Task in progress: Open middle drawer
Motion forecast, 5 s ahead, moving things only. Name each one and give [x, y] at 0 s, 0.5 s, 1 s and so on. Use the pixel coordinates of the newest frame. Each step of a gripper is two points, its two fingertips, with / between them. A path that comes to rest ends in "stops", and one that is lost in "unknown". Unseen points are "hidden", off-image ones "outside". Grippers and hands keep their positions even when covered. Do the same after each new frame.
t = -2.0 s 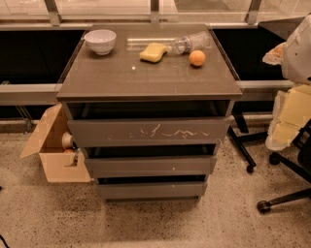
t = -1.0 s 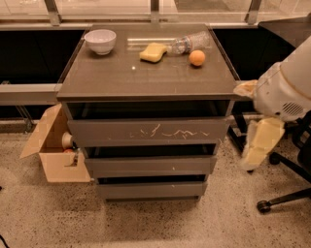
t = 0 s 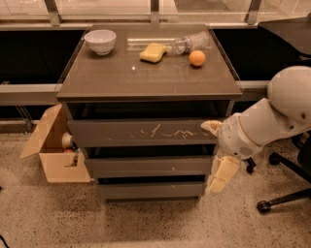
robot gripper: [202, 125]/[212, 193] [204, 142]/[216, 203] [205, 156]/[216, 212] [202, 162]/[214, 215] [199, 158]/[213, 210] [193, 152]/[208, 201] [187, 149]/[203, 195] [186, 149]/[200, 196] [184, 150]/[197, 197] [183, 150]/[193, 196] [184, 148]/[191, 193]

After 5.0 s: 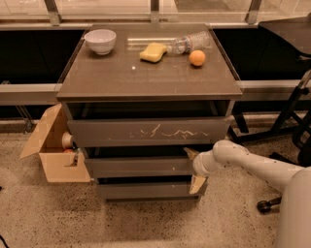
gray drawer: [151, 164] [151, 164] [151, 164] [150, 168] [150, 171] stops
robot gripper: [184, 148]/[191, 193] [182, 150]/[187, 189] [178, 155]/[180, 178] [177, 162]/[178, 174] [176, 170]/[177, 178] [176, 170]/[177, 178] [175, 169]/[177, 178] [173, 157]/[181, 191] [173, 155]/[185, 201] [170, 165]/[182, 207] [169, 171]/[176, 204]

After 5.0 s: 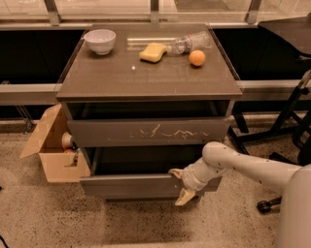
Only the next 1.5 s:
gray drawer: [151, 172] [151, 178] [151, 183] [151, 180]
robot gripper: [169, 171]/[176, 204] [169, 185]/[173, 200] [171, 198]/[173, 202] [171, 198]/[172, 202]

